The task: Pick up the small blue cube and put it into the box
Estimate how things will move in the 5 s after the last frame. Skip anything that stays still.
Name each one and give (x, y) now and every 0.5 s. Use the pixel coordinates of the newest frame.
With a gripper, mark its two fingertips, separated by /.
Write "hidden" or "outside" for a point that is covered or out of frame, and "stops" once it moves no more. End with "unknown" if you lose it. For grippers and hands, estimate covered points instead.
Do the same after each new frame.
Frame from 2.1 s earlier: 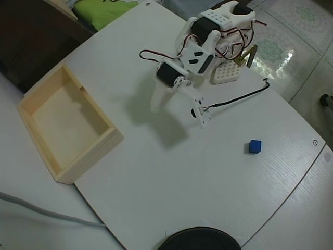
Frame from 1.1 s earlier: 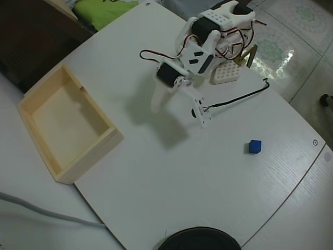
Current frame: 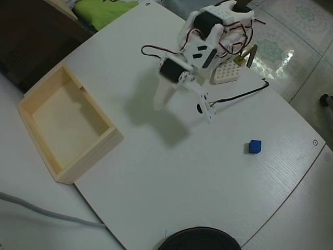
white robot gripper: (156, 109)/(159, 109) (147, 95)/(151, 96) (143, 69)/(149, 71) (178, 51)/(182, 52) (219, 86)/(215, 81) (232, 112)/(223, 95) (245, 137)/(231, 108) (239, 142)/(228, 114) (251, 139)/(239, 118) (263, 138)/(249, 121) (268, 145)/(253, 127)

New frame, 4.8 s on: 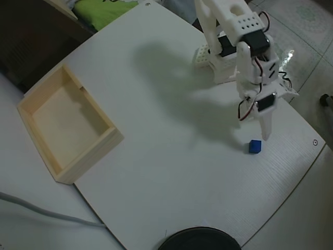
small blue cube: (255, 146) (255, 146) (255, 146) (255, 146) (255, 146) (253, 145) (253, 145) (253, 147) (243, 160) (192, 159) (130, 139)
white robot gripper: (265, 140)/(251, 122) (272, 152)/(256, 135) (273, 153)/(257, 136) (267, 155)/(253, 138) (262, 157)/(250, 141) (257, 152)/(250, 141) (257, 151)/(250, 141) (257, 154)/(249, 143) (247, 167)/(241, 156) (194, 168)/(193, 155) (126, 146)/(133, 136)

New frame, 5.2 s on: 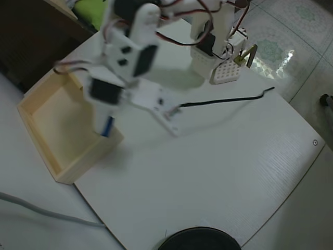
small blue cube: (105, 127) (75, 109) (67, 107) (64, 108) (62, 111) (65, 116) (69, 121) stops
white robot gripper: (98, 132)/(108, 124) (68, 113)/(80, 107) (60, 110)/(72, 104) (57, 111)/(69, 106) (54, 111)/(67, 105) (49, 102)/(66, 99) (44, 94)/(65, 92) (62, 83)/(83, 83) (96, 70)/(114, 73) (114, 79)/(127, 81) (126, 86)/(136, 89)

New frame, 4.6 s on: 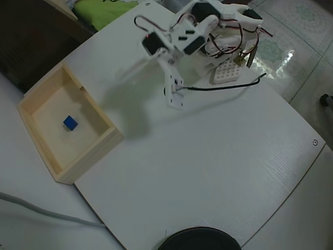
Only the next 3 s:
white robot gripper: (117, 81)/(129, 84) (128, 87)/(138, 91) (140, 93)/(147, 97) (149, 106)/(152, 107) stops

